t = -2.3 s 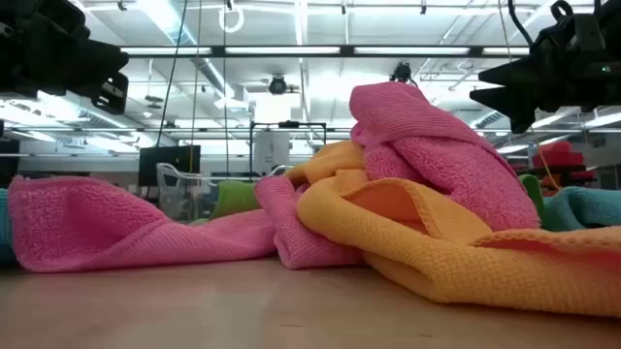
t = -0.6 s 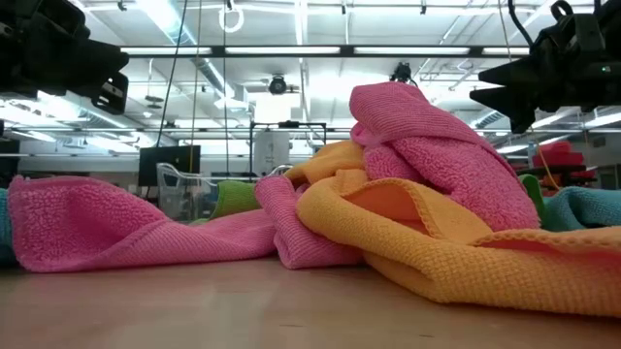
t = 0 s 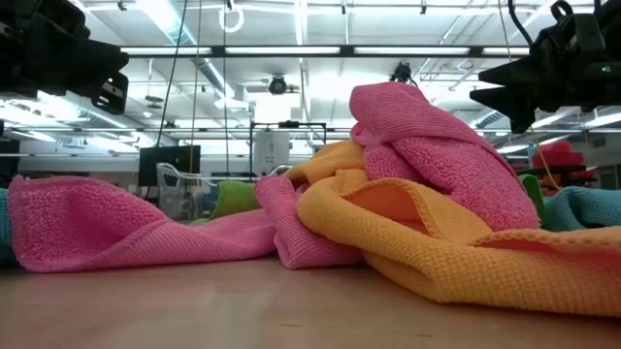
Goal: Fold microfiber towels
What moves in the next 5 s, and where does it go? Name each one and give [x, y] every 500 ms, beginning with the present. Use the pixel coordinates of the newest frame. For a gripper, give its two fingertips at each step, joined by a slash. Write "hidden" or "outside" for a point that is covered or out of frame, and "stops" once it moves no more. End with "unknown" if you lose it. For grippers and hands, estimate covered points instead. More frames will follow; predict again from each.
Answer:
robot's left gripper: [127, 60]/[119, 54] [127, 60]/[119, 54] [125, 2]/outside [141, 23]/[137, 17] [164, 101]/[160, 91] [149, 128]/[146, 118] [136, 161]/[131, 152] [130, 159]/[124, 151] [114, 148]/[97, 137] [27, 206]/outside [34, 256]/outside
robot's right gripper: [476, 80]/[468, 97] [476, 80]/[468, 97] [476, 80]/[468, 97] [476, 71]/[468, 91] [469, 76]/[463, 98] [450, 69]/[445, 88] [439, 63]/[430, 83] [395, 64]/[388, 81] [375, 83]/[370, 95] [376, 87]/[371, 95] [370, 86]/[367, 94]

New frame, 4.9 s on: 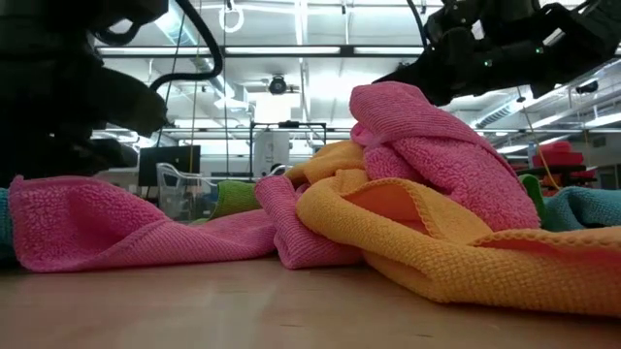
blue microfiber towel: [5, 225] [7, 224] [11, 225] [43, 209] [81, 189] [129, 180] [146, 179] [164, 175] [187, 171] [194, 167] [197, 161]
robot's left gripper: [35, 251]/outside [25, 257]/[23, 258] [83, 215]/[83, 215] [152, 196]/[152, 196] [195, 134]/[194, 134] [250, 114]/[250, 114] [238, 104]/[238, 104] [244, 99]/[244, 99] [248, 94]/[248, 94] [238, 86]/[238, 86] [233, 75]/[234, 75]
robot's right gripper: [370, 88]/[368, 95] [371, 84]/[367, 93] [373, 91]/[369, 101] [372, 88]/[368, 97] [374, 94]/[369, 102] [375, 96]/[371, 107] [377, 95]/[372, 107] [378, 75]/[371, 90] [319, 88]/[318, 100] [267, 108]/[273, 117] [238, 134]/[245, 142]

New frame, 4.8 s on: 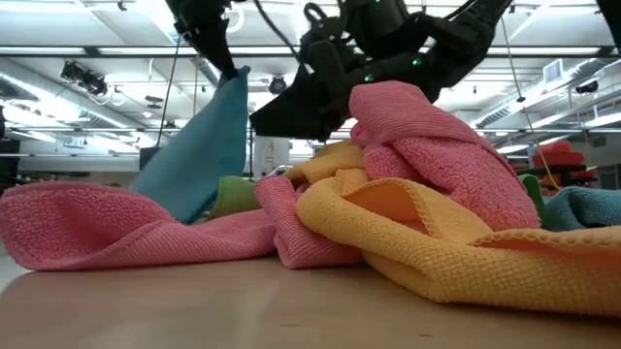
blue microfiber towel: [196, 163] [199, 158] [204, 155] [208, 153] [212, 148] [211, 131] [211, 114] [202, 129] [214, 125] [234, 110] [280, 109]
robot's left gripper: [234, 78]/[234, 78] [232, 66]/[233, 66] [238, 57]/[238, 56] [245, 50]/[246, 50] [233, 56]/[233, 56] [233, 39]/[232, 38] [203, 42]/[201, 41] [157, 72]/[155, 72] [202, 31]/[201, 31] [214, 38]/[214, 38] [258, 6]/[258, 6]
robot's right gripper: [248, 123]/[253, 132] [240, 132]/[248, 138] [241, 155]/[250, 158] [243, 149]/[248, 151] [259, 128]/[259, 128] [284, 111]/[283, 111] [272, 60]/[271, 60] [257, 88]/[256, 89] [269, 69]/[268, 69] [284, 56]/[284, 56] [316, 32]/[316, 32]

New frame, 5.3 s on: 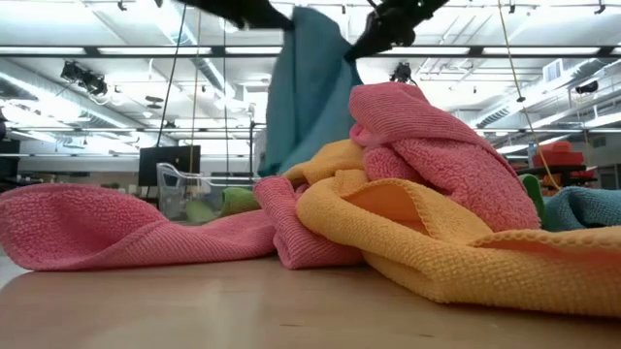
blue microfiber towel: [311, 111] [343, 129] [364, 134] [378, 159] [385, 176] [372, 173] [354, 163] [352, 160] [332, 138] [218, 92] [97, 131]
orange microfiber towel: [338, 174] [338, 174] [338, 174] [338, 174] [338, 174] [338, 174] [338, 174] [338, 174] [336, 174] [301, 169] [304, 168]
robot's left gripper: [294, 28]/[295, 28] [329, 64]/[329, 64] [347, 69]/[347, 69] [361, 103]/[361, 103] [356, 123]/[356, 123] [333, 130]/[333, 129] [337, 113]/[336, 113] [338, 107]/[338, 107] [299, 79]/[298, 80] outside outside
robot's right gripper: [347, 59]/[347, 59] [372, 94]/[372, 94] [392, 93]/[392, 93] [410, 130]/[410, 129] [433, 161]/[432, 161] [450, 154]/[439, 158] [382, 100]/[374, 108] [370, 96]/[368, 102] [444, 87]/[424, 96] [407, 81]/[393, 88] [363, 87]/[348, 94]

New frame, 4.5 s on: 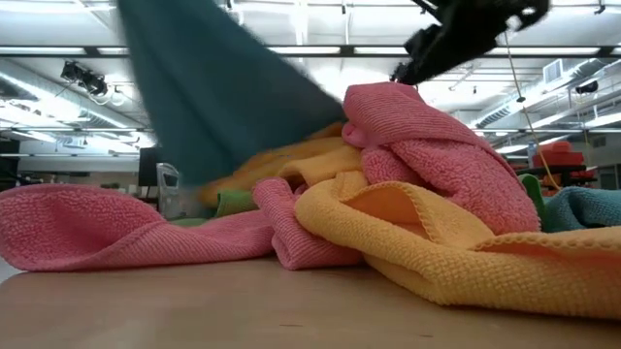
blue microfiber towel: [218, 92] [97, 131] [68, 141] [97, 141] [107, 141] [114, 144] [124, 153] [130, 159] stops
orange microfiber towel: [301, 169] [304, 168] [315, 165] stops
robot's left gripper: outside outside outside [152, 33]/[149, 30] [193, 33]/[191, 29] [201, 41]/[199, 37] [200, 39]/[195, 29] [2, 67]/outside outside outside outside
robot's right gripper: [407, 81]/[393, 88] [363, 87]/[348, 94] [310, 61]/[295, 67] outside/[238, 18] [207, 20]/[206, 40] [209, 23]/[209, 35] [218, 46]/[218, 47] [244, 64]/[244, 64] stops

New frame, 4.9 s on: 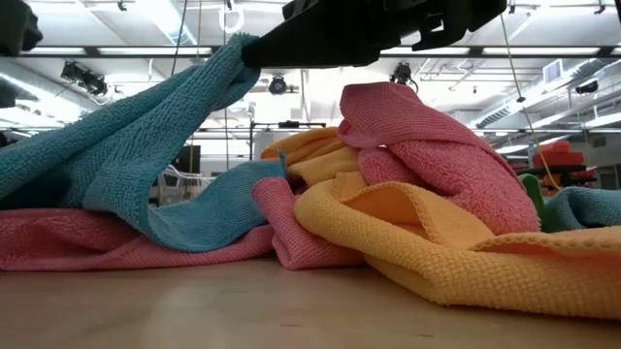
blue microfiber towel: [131, 160] [121, 152] [116, 145] [128, 131] [153, 123] [181, 125] [183, 139] [175, 150] [165, 149] [154, 137] [116, 140]
robot's left gripper: outside outside outside [49, 28]/[47, 28] outside outside [187, 34]/[186, 34] [181, 20]/[180, 19] [182, 34]/[182, 32] outside [100, 0]/outside
robot's right gripper: [244, 61]/[243, 61] [244, 61]/[243, 62] [228, 37]/[225, 39] [245, 8]/[241, 10] [252, 25]/[249, 26] [261, 25]/[259, 25] [268, 46]/[266, 45] [255, 60]/[253, 58] [254, 59]/[251, 58] [249, 83]/[244, 83] [239, 120]/[235, 123]

